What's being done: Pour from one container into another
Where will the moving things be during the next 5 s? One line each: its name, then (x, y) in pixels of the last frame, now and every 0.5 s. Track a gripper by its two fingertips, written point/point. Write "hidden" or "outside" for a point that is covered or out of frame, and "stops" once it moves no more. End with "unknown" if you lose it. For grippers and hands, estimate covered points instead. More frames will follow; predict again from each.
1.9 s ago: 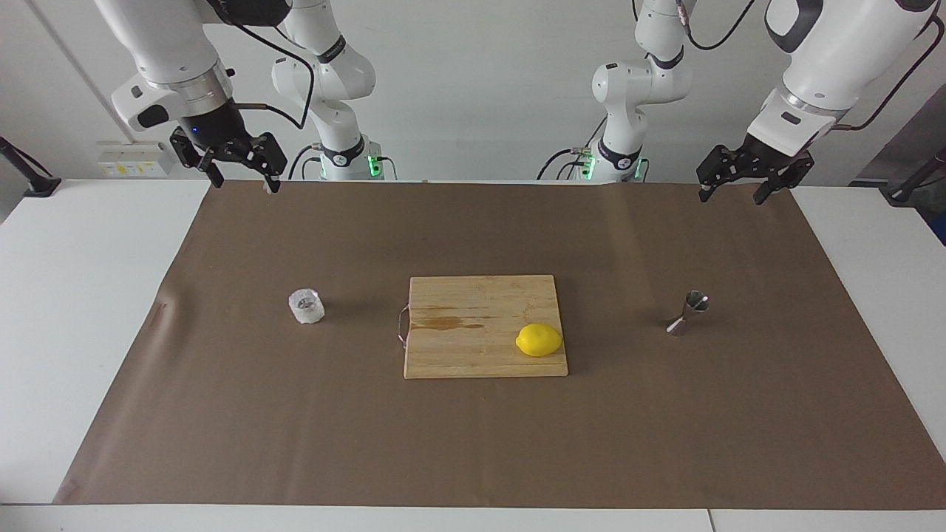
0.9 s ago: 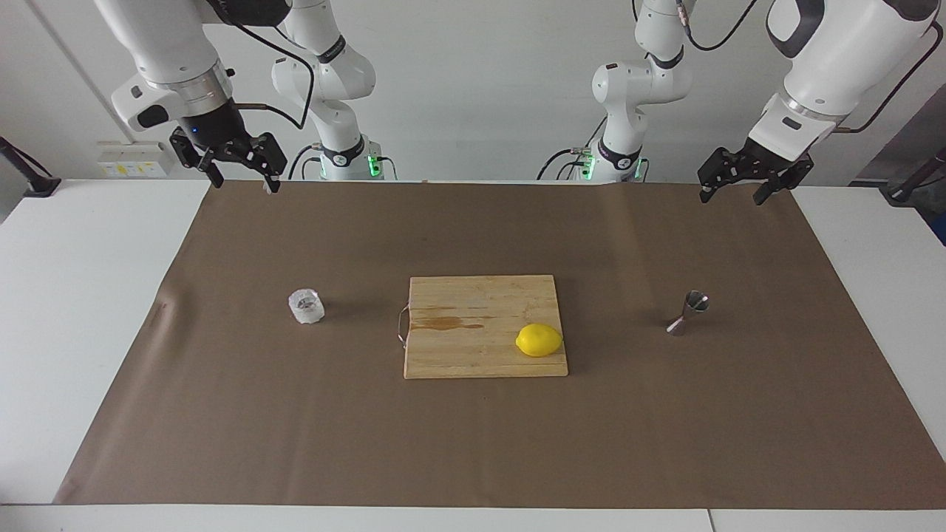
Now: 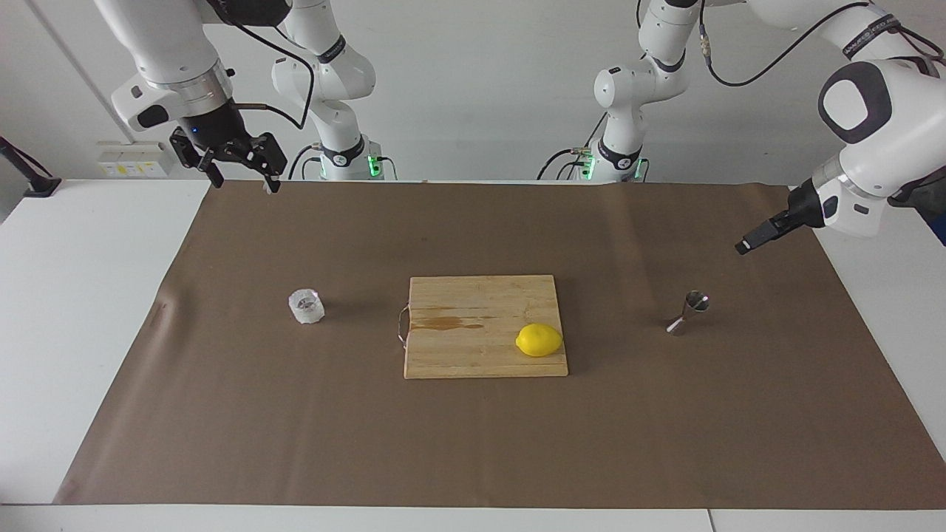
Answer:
metal jigger: (687, 310) (687, 310) (687, 310) (687, 310) (687, 310) (687, 310) (687, 310) (686, 311) (684, 312) (684, 312) (647, 309)
robot's left gripper: (737, 279)/(736, 251) (739, 301)/(708, 269) (728, 303)/(692, 274) (719, 310)/(681, 284) (720, 311)/(682, 285) (719, 312)/(680, 287) (713, 314)/(677, 291) (712, 314)/(678, 293) (703, 312)/(683, 300) (703, 313)/(682, 300) (667, 310)/(648, 294)

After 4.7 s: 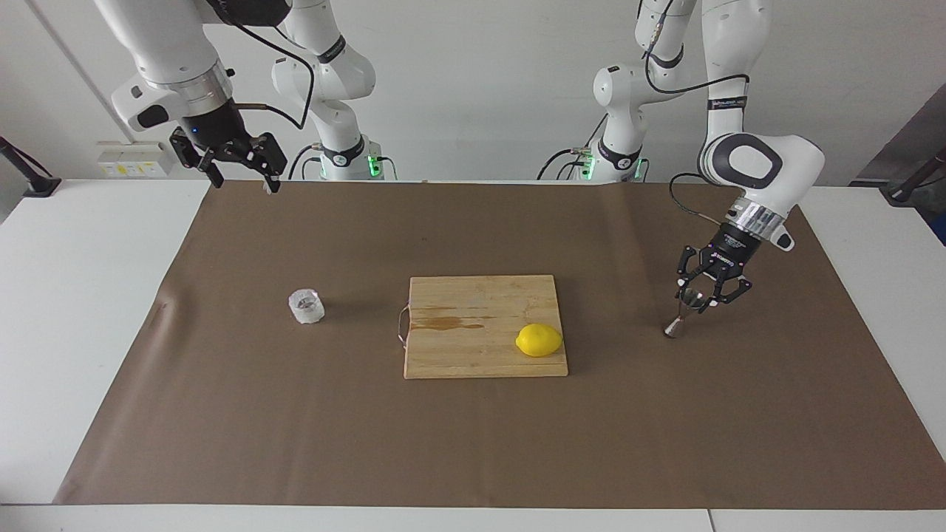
metal jigger: (683, 312) (623, 307) (567, 301) (480, 285) (458, 287) (454, 292) stops
robot's left gripper: (703, 313)/(682, 299) (626, 304)/(609, 286) (539, 298)/(523, 280) (481, 282)/(467, 265) (465, 292)/(453, 275) (460, 293)/(449, 276) (463, 296)/(448, 273) (475, 295)/(454, 262) (510, 286)/(494, 248) (552, 292)/(541, 256) (605, 291)/(608, 259)
robot's right gripper: (221, 184)/(274, 188) (221, 184)/(274, 188) (221, 184)/(274, 188) (221, 184)/(274, 188) (221, 184)/(274, 188) (221, 184)/(273, 188) (219, 184)/(272, 188) (224, 187)/(277, 190) (240, 228)/(292, 215) (258, 269)/(299, 242) (274, 310)/(297, 274)

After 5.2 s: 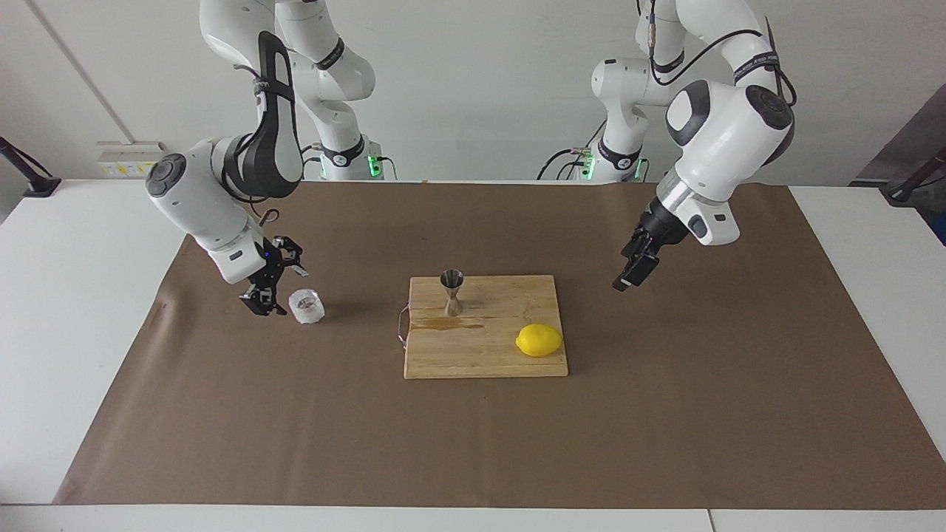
small clear glass cup: (306, 306) (306, 306) (306, 306) (307, 306) (307, 306) (331, 299) (370, 291) (401, 283) (421, 275) (433, 269) (430, 271)
robot's left gripper: (626, 285)/(633, 256) (677, 270)/(700, 249) (689, 262)/(730, 252) (691, 249)/(741, 248) (703, 215)/(754, 215) (711, 205)/(764, 205) stops
robot's right gripper: (286, 314)/(304, 278) (296, 325)/(308, 290) (301, 327)/(312, 293) (309, 326)/(317, 295) (313, 321)/(318, 303) (340, 316)/(345, 297) (378, 310)/(384, 291) (411, 300)/(418, 281) (428, 293)/(433, 274) (425, 290)/(427, 273) (423, 292)/(422, 275)

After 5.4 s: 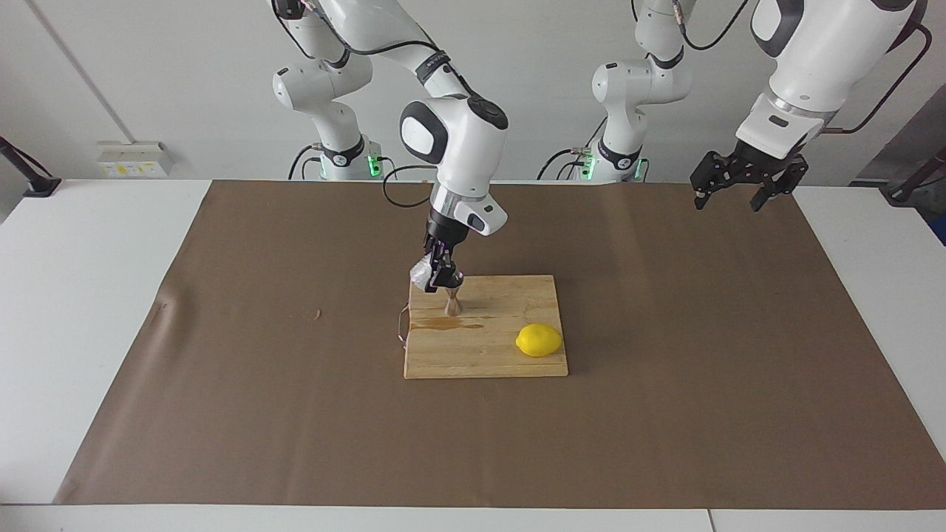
small clear glass cup: (429, 272) (427, 273) (427, 273) (428, 273) (432, 266) (414, 272) (377, 293) (350, 298) (323, 302) stops
robot's right gripper: (429, 293)/(425, 277) (427, 294)/(421, 279) (426, 295)/(419, 280) (433, 290)/(426, 275) (429, 287)/(424, 271) (399, 302)/(398, 283) (358, 317)/(361, 297) (327, 319)/(330, 299) (317, 326)/(324, 293) (297, 318)/(312, 282) (262, 277)/(300, 247)

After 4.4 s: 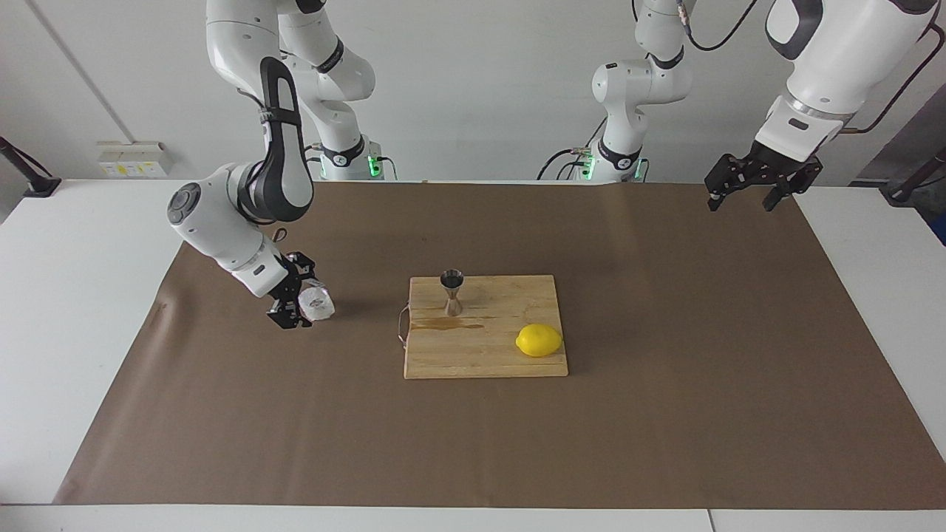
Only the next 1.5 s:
robot's right gripper: (303, 322)/(315, 286) (261, 284)/(294, 252) (258, 254)/(310, 238) (241, 217)/(298, 214)

